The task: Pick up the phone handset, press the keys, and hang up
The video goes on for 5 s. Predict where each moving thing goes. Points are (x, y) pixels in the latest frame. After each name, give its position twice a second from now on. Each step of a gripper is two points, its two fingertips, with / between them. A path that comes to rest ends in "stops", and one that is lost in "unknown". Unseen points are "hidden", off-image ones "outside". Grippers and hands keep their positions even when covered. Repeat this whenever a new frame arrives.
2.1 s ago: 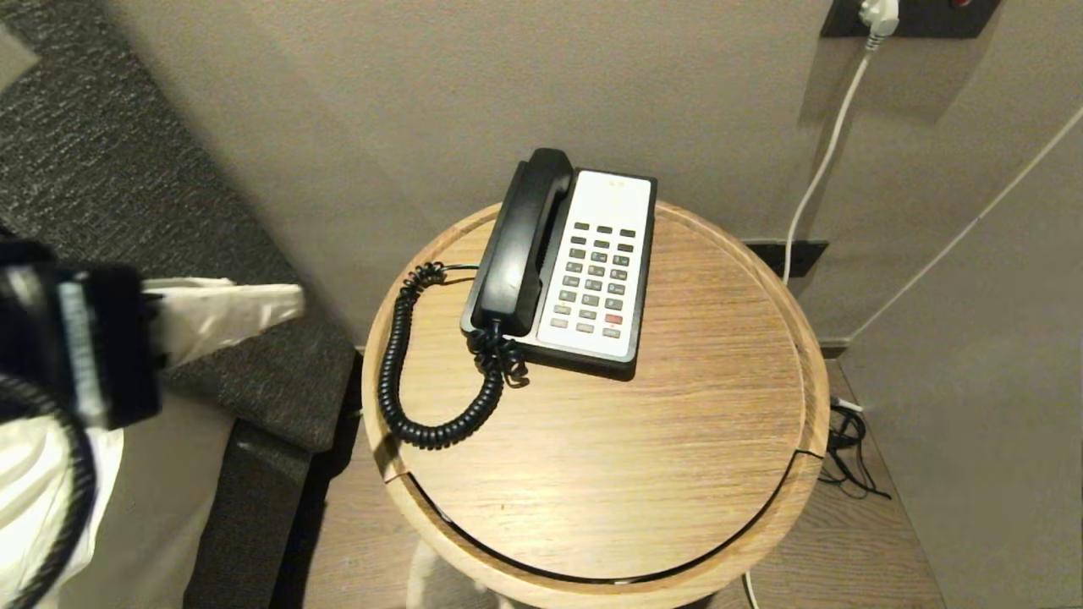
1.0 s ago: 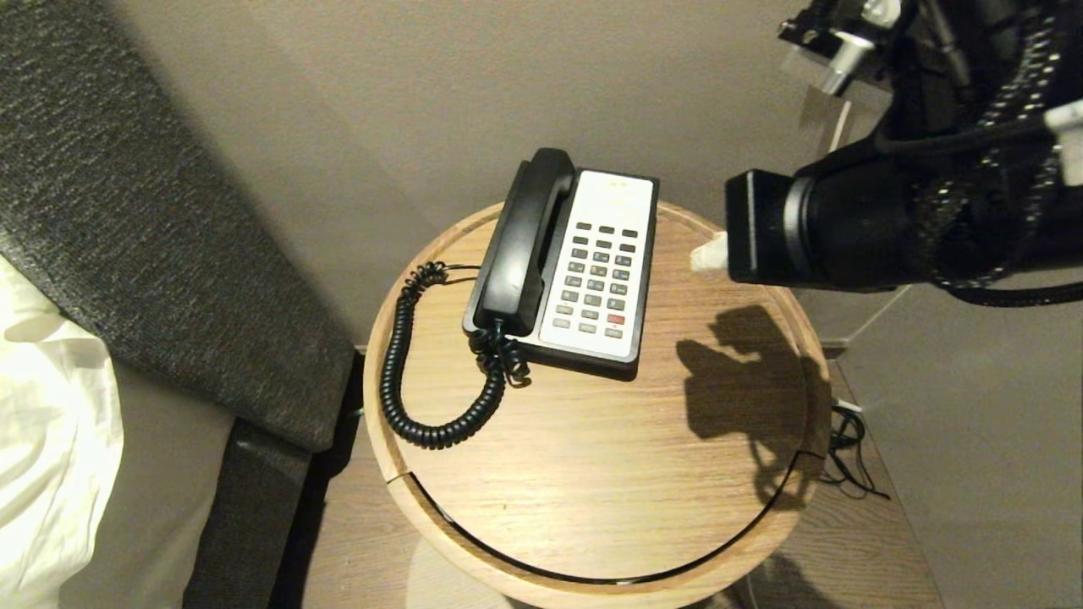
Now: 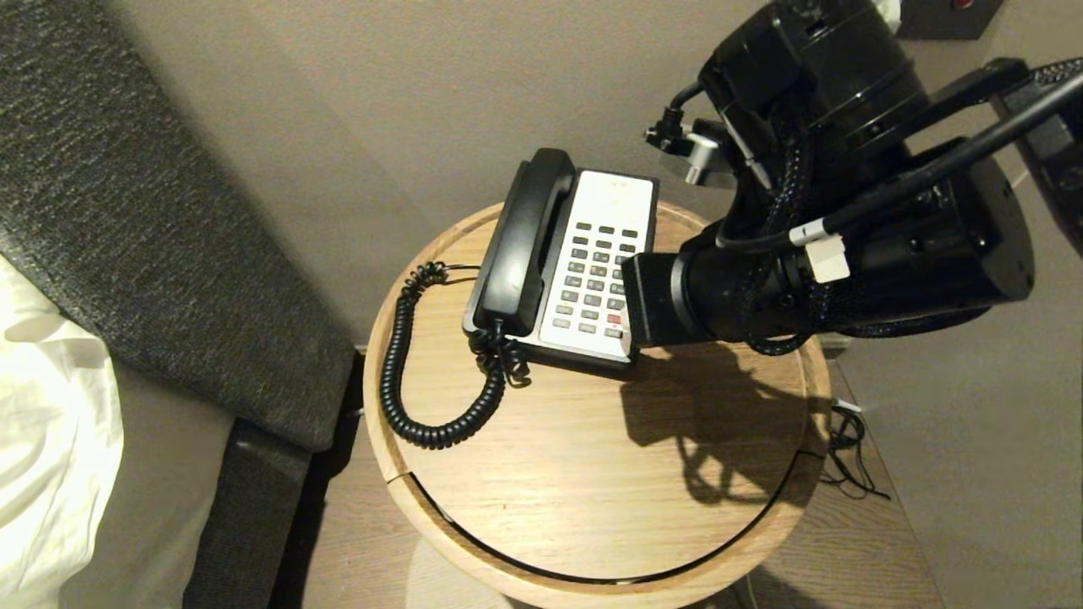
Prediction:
robot's right gripper: (627, 318)/(629, 318) (618, 325)/(620, 324) (614, 330)/(617, 330) (614, 336)/(617, 336) (629, 319)/(631, 319) (622, 322)/(625, 322) (615, 333)/(618, 332) (618, 327)/(620, 326) (681, 294)/(684, 294) (653, 294)/(655, 294) (616, 314)/(619, 314)

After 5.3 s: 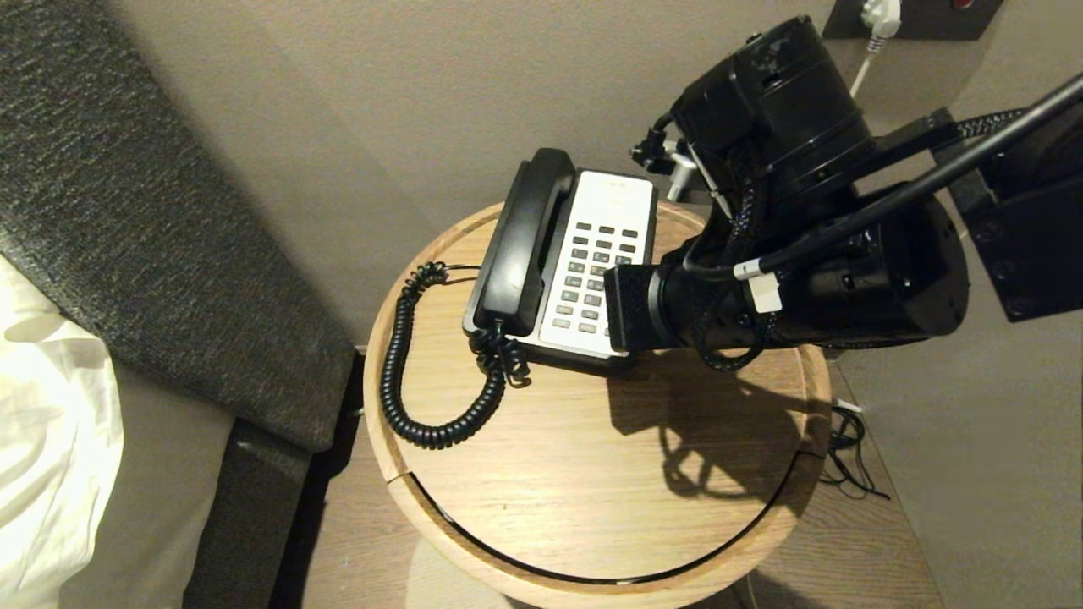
robot's right gripper: (615, 319)/(618, 319) (615, 327)/(617, 326) (623, 347)/(625, 347) (634, 355)/(637, 355) (666, 304)/(669, 304) (848, 295)/(851, 295) outside outside stops

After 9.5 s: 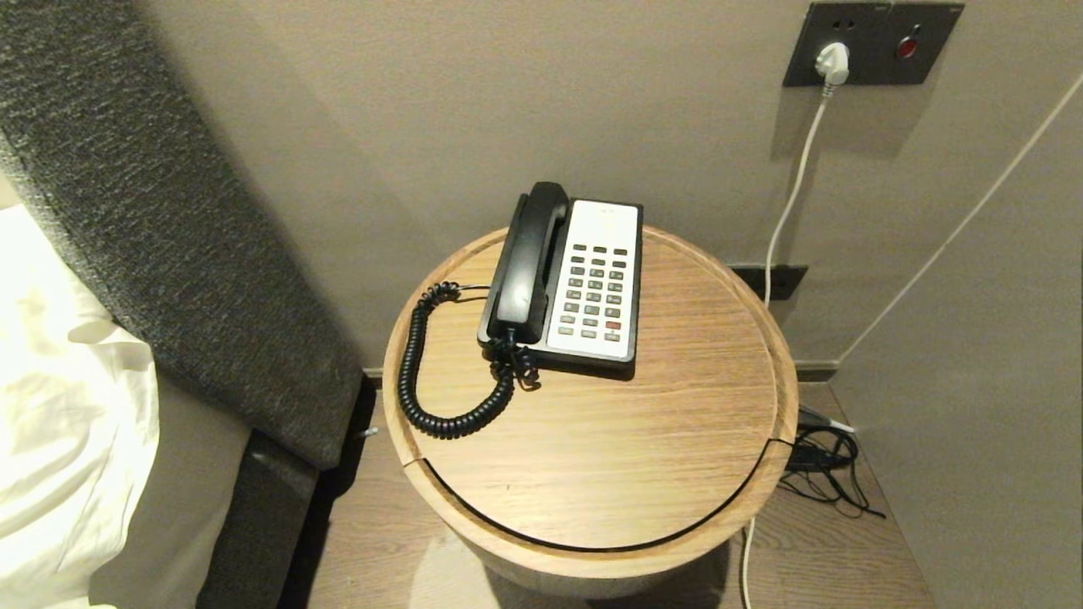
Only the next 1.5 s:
black and white corded telephone: (563, 283) (562, 301) (562, 318) (560, 334)

